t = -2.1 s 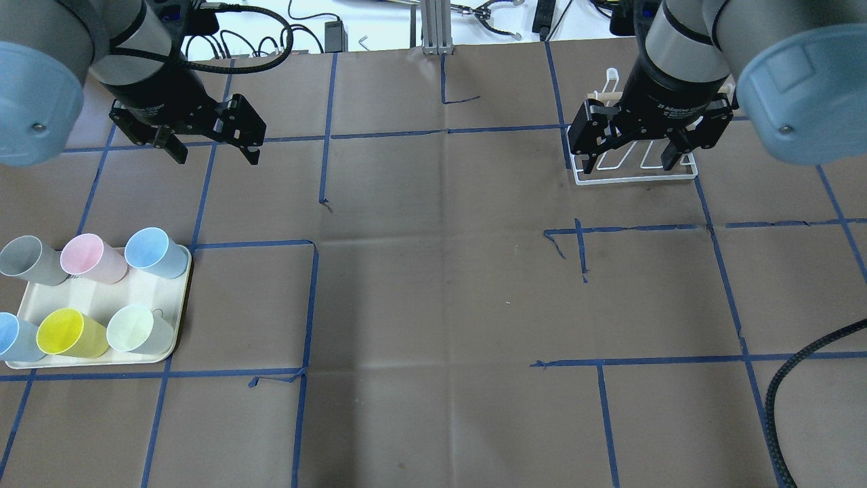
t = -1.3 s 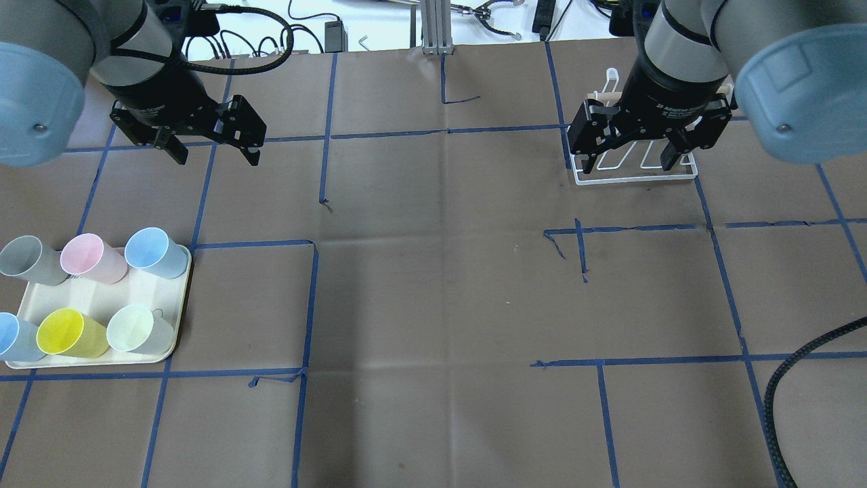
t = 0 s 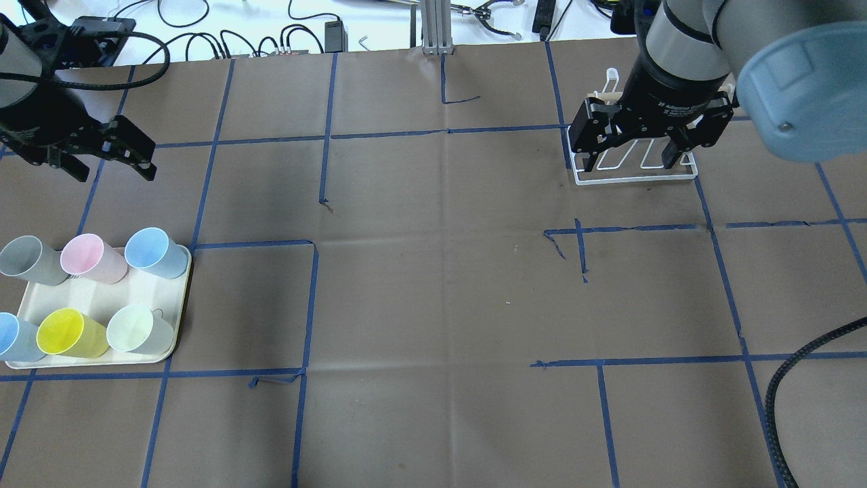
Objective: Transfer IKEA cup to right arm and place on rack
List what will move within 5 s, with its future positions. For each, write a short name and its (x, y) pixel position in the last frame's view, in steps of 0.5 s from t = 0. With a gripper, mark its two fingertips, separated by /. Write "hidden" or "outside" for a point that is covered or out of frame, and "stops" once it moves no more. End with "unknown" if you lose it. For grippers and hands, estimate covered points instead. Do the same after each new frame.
light blue cup: (156, 252) (156, 252) (156, 252) (156, 252) (156, 252) (156, 252) (136, 237) (104, 212) (92, 177) (150, 121) (237, 74)
robot's left gripper: (90, 176)/(152, 175) (80, 208)/(138, 206) (108, 221)/(160, 218) (129, 237)/(178, 234) (141, 248)/(189, 246) (142, 251)/(189, 248) (163, 249)/(173, 248) (138, 222)/(139, 222) (93, 166)/(94, 166) (154, 107)/(155, 107) (248, 58)/(249, 58)
robot's right gripper: (588, 167)/(660, 164) (593, 156)/(666, 153) (590, 155)/(662, 155) (553, 124)/(618, 140) (509, 61)/(559, 103) (493, 41)/(522, 99) (478, 55)/(486, 120) (470, 56)/(470, 123) stops

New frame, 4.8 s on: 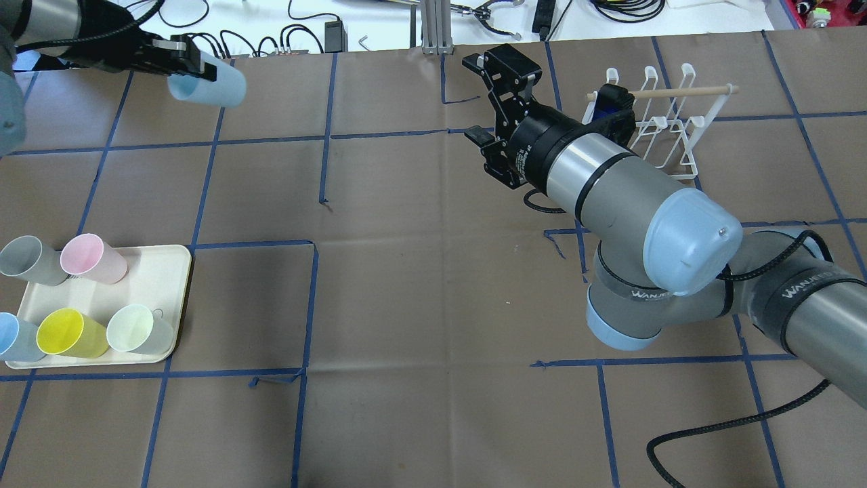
light blue cup: (207, 84) (283, 59) (340, 76) (383, 95) (397, 101) (400, 105) stops
robot's left gripper: (216, 73)/(217, 72) (290, 58)/(291, 58) (342, 90)/(342, 91) (390, 113)/(391, 114) (400, 119)/(401, 120) (403, 125)/(403, 126) stops
robot's right gripper: (469, 61)/(470, 127) (469, 63)/(470, 128) (469, 72)/(470, 136) (467, 77)/(467, 141) (459, 79)/(460, 144) (447, 67)/(449, 131) (433, 77)/(438, 139) (423, 81)/(429, 142) (414, 78)/(420, 138) stops

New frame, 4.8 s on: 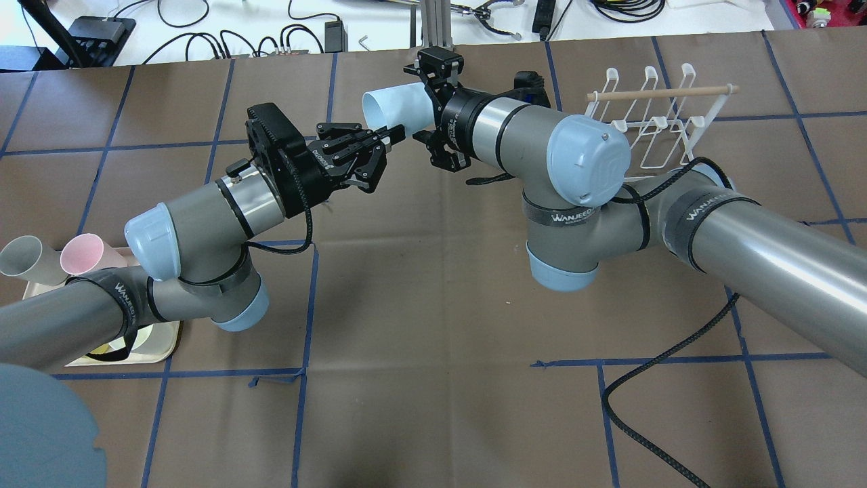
light blue cup: (400, 107) (400, 108) (400, 109) (399, 107) (399, 105) (401, 103) (402, 102) (442, 70) (512, 47) (585, 32) (612, 21)
robot's left gripper: (402, 128)/(403, 129) (402, 129)/(403, 129) (403, 128)/(403, 129) (402, 127)/(403, 128) (397, 120)/(405, 127) (379, 113)/(408, 139) (318, 100)/(351, 128) (279, 88)/(312, 100) (247, 62)/(287, 55) (252, 83)/(302, 77) (223, 125)/(281, 118)
robot's right gripper: (410, 71)/(417, 132) (405, 79)/(413, 137) (403, 82)/(409, 133) (401, 82)/(407, 125) (400, 79)/(406, 123) (401, 78)/(407, 122) (403, 75)/(409, 119) (445, 32)/(451, 76) (509, 10)/(529, 44) (579, 3)/(611, 18) outside

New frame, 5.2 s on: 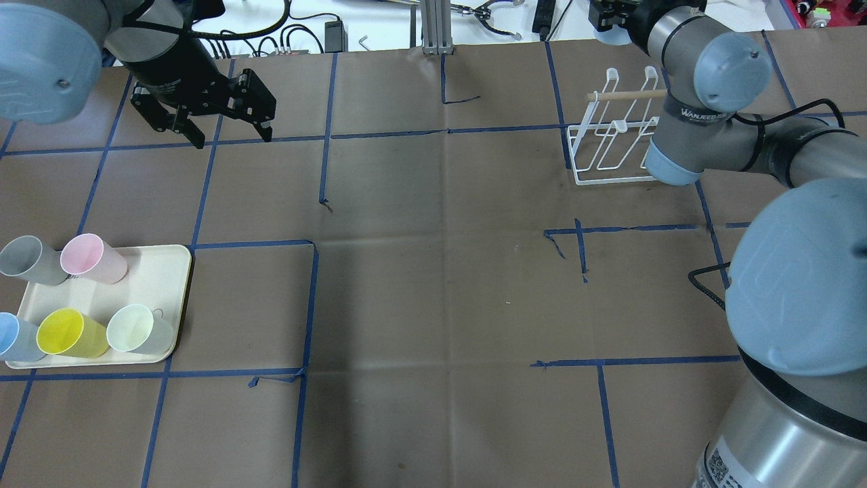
light blue cup: (612, 20) (612, 38) (611, 54) (604, 90) stops
pale greenish-white cup: (140, 329) (140, 329) (140, 329) (140, 329) (140, 329) (140, 329) (140, 329) (140, 329) (113, 301) (84, 270) (58, 207)
robot's left gripper: (205, 144)/(267, 137) (154, 174)/(221, 168) (87, 252)/(153, 244) (60, 309)/(122, 300) (77, 314)/(136, 306) (112, 328)/(166, 321) (124, 338)/(176, 333) (140, 332)/(179, 330) (149, 325)/(150, 325) (114, 299)/(116, 299) (68, 200)/(70, 200)
robot's right gripper: outside (594, 25)/(629, 19) (593, 42)/(627, 37) (592, 46)/(628, 41) (587, 45)/(636, 38) (590, 25)/(641, 18) outside outside outside/(539, 15) (458, 7)/(488, 58) (464, 23)/(475, 83)

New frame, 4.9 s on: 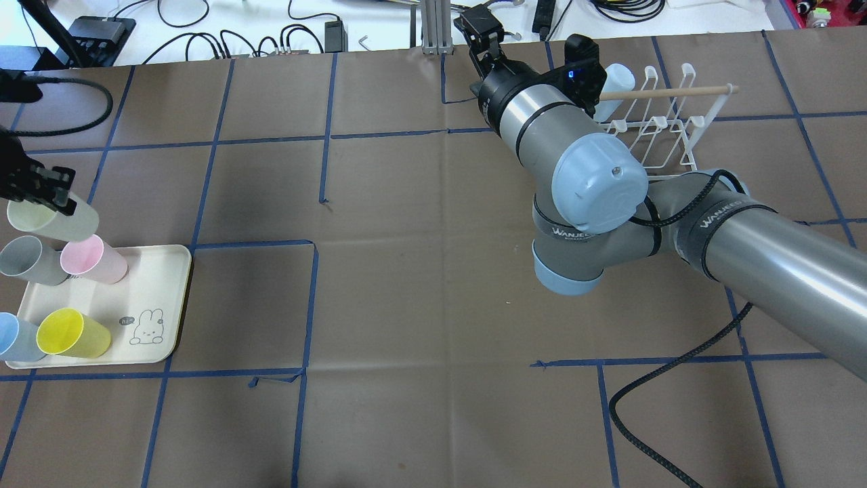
pale greenish-white cup: (53, 216) (103, 132) (198, 60) (269, 33) (310, 41) (348, 78) (367, 94) stops
robot's left gripper: (71, 212)/(72, 212) (109, 120)/(110, 120) (198, 58)/(199, 58) (269, 35)/(270, 35) (307, 52)/(308, 53) (344, 97)/(344, 98) (366, 115)/(367, 116) stops
robot's right gripper: (463, 22)/(476, 82) (469, 26)/(472, 88) (467, 29)/(471, 91) (461, 37)/(464, 99) (440, 49)/(441, 111) (432, 49)/(433, 112) (422, 58)/(424, 120) (407, 62)/(411, 124) (391, 59)/(397, 121) (385, 52)/(391, 114) (384, 54)/(390, 115)

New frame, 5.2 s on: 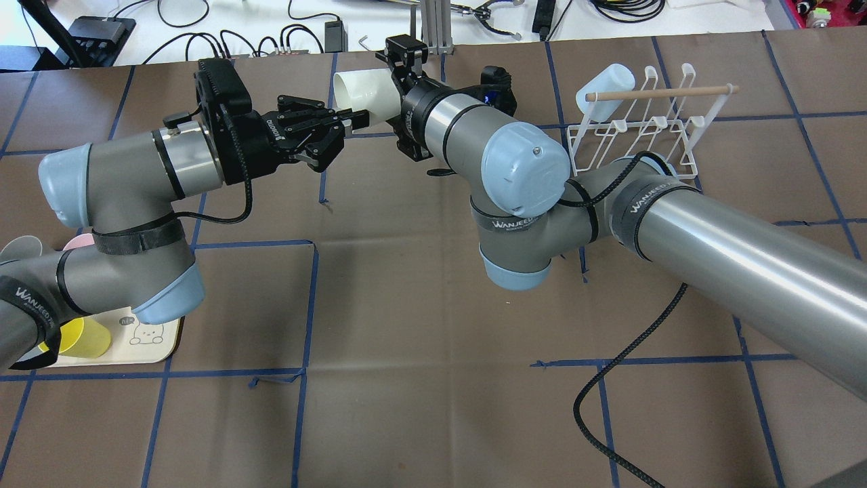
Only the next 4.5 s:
pale greenish-white cup: (371, 96) (371, 95) (371, 94) (371, 94) (373, 94) (409, 70) (496, 40) (574, 26) (636, 15) (692, 4)
robot's left gripper: (368, 115)/(369, 116) (368, 114)/(368, 115) (367, 113)/(369, 115) (351, 101)/(373, 126) (307, 87)/(337, 119) (256, 79)/(292, 103) (211, 104)/(256, 116) (194, 128)/(248, 132) (189, 147)/(250, 145) (185, 173)/(251, 171)
robot's right gripper: (384, 55)/(390, 114) (382, 64)/(386, 104) (382, 63)/(386, 102) (382, 63)/(386, 100) (383, 62)/(386, 100) (421, 39)/(422, 77) (501, 3)/(508, 38) outside/(603, 7) outside outside

